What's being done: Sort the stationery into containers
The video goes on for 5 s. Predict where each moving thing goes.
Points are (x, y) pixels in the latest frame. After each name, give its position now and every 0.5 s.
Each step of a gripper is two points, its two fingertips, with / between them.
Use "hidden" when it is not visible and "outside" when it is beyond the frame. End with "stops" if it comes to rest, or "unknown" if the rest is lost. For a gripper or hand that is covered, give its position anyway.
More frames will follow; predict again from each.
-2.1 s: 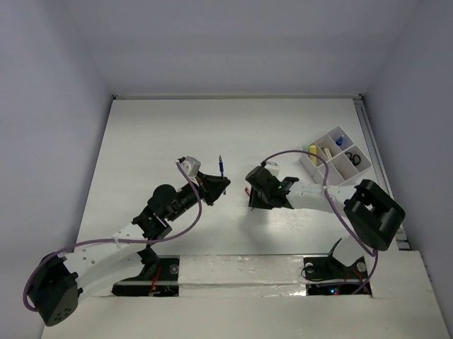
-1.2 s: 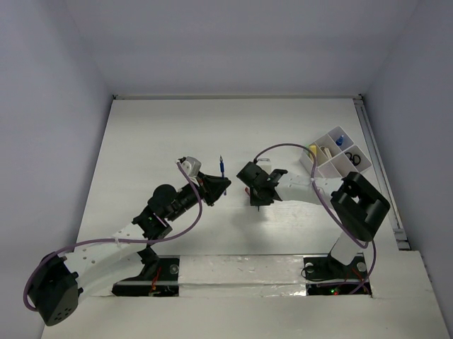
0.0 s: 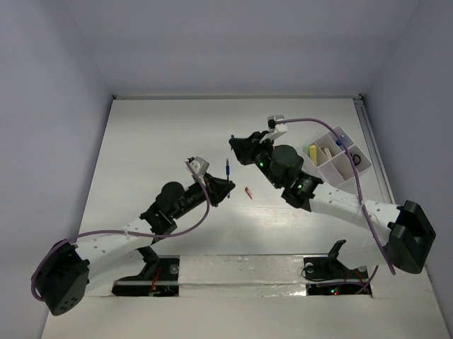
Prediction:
blue pen: (228, 178) (228, 178) (228, 178) (228, 178) (228, 179) (228, 184) (229, 190) (231, 194) (250, 185) (277, 166) hidden
blue pen cap: (232, 142) (231, 147) (229, 152) (228, 155) (227, 157) (228, 166) (231, 172) (234, 176) (254, 167) (282, 149) hidden
robot's left gripper: (233, 182)/(234, 183) (233, 182)/(234, 183) (232, 182)/(233, 183) (232, 182)/(233, 183) (232, 182)/(233, 183) (231, 187)/(232, 188) (231, 194)/(232, 195) (234, 197)/(235, 198) (234, 183)/(240, 188) (218, 178)/(231, 189) (215, 178)/(229, 193)
robot's right gripper: (232, 138)/(233, 138) (225, 146)/(226, 145) (229, 148)/(230, 148) (227, 152)/(228, 152) (226, 155)/(227, 154) (226, 166)/(227, 166) (228, 174)/(229, 174) (229, 178)/(230, 177) (239, 174)/(240, 174) (324, 140)/(325, 141) (352, 152)/(353, 153)

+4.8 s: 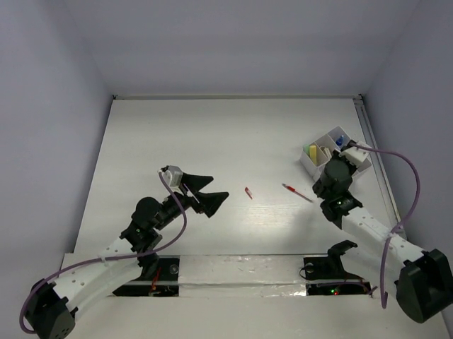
red pen: (298, 193) (298, 193) (298, 193) (298, 193) (298, 193) (298, 193) (298, 193) (298, 194) (289, 194) (266, 186) (242, 178)
robot's left gripper: (213, 177)/(228, 192) (217, 179)/(231, 194) (218, 180)/(232, 194) (218, 180)/(232, 194) (218, 180)/(232, 195) (219, 181)/(233, 195) (218, 180)/(233, 194) (217, 180)/(232, 194) (216, 180)/(232, 194) (221, 185)/(236, 197) (228, 190)/(234, 194)
robot's right gripper: (351, 152)/(353, 153) (346, 156)/(347, 157) (354, 140)/(356, 141) (341, 141)/(342, 142) (340, 152)/(341, 153) (321, 133)/(341, 139) (287, 183)/(301, 183) (284, 186)/(299, 185) (288, 189)/(290, 189) (275, 177)/(275, 177) (232, 165)/(232, 165)

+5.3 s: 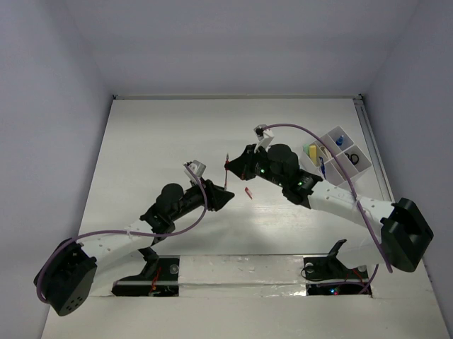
red pen: (226, 172) (225, 177) (224, 179) (222, 179) (219, 178) (216, 176) (214, 176) (215, 176) (219, 179) stops
red pen cap: (248, 193) (248, 193) (248, 193) (248, 193) (248, 193) (248, 193) (250, 192) (251, 189) (231, 162) (219, 152) (218, 154)
robot's left gripper: (227, 189)/(233, 192) (226, 186)/(230, 189) (228, 187)/(229, 188) (226, 186)/(227, 187) (222, 184)/(223, 185) (219, 182)/(220, 183) (218, 182)/(219, 183) (218, 182)/(219, 183) (224, 188)/(225, 188) stops
robot's right gripper: (226, 164)/(226, 164) (224, 170)/(224, 170) (223, 172)/(223, 172) (242, 170)/(251, 166) (251, 187)/(258, 184) (244, 193)/(251, 189) (247, 191)/(251, 188) (252, 188)/(252, 188) (233, 143)/(233, 143) (217, 148)/(218, 148) (218, 151)/(219, 151)

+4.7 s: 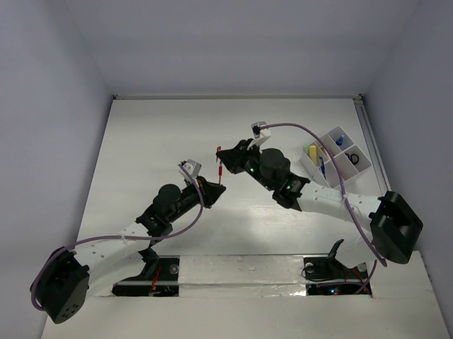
red pen: (219, 179) (219, 179) (219, 179) (219, 179) (219, 179) (219, 180) (222, 180) (227, 181) (250, 176) (303, 158) hidden
red pen cap: (218, 154) (219, 155) (219, 155) (220, 155) (220, 156) (219, 161) (223, 163) (229, 164) (255, 160) (312, 146) hidden
robot's left gripper: (223, 185)/(224, 186) (223, 185)/(224, 186) (222, 185)/(223, 186) (222, 185)/(223, 186) (222, 185)/(223, 186) (222, 185)/(223, 185) (224, 187)/(225, 187) (230, 186)/(231, 187) (232, 187)/(233, 188) (215, 170)/(226, 176) (214, 177)/(232, 188)
robot's right gripper: (218, 151)/(219, 151) (218, 152)/(219, 151) (219, 152)/(219, 152) (220, 152)/(221, 151) (220, 153)/(220, 153) (217, 160)/(218, 160) (220, 164)/(220, 164) (226, 165)/(227, 165) (231, 164)/(232, 164) (283, 139)/(283, 140) (355, 154)/(356, 155)

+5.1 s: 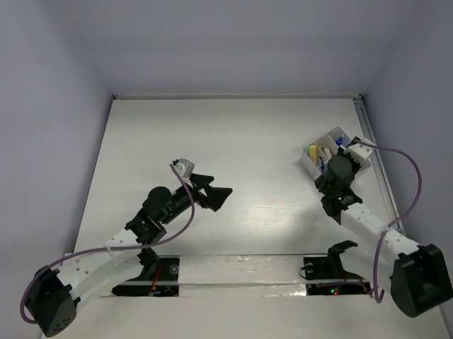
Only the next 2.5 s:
red pen: hidden (346, 172) (343, 163) (332, 162) (327, 166) (323, 169)
red pen cap: hidden (349, 157) (345, 152) (334, 150) (327, 156) (321, 162)
robot's left gripper: (213, 177)/(231, 188) (212, 175)/(230, 187) (211, 175)/(229, 186) (211, 175)/(229, 186) (210, 175)/(229, 185) (206, 173)/(225, 181)
robot's right gripper: (359, 152)/(360, 153) (348, 157)/(349, 157) (346, 148)/(347, 148) (334, 149)/(335, 149) (329, 141)/(351, 152) (315, 118)/(339, 125)

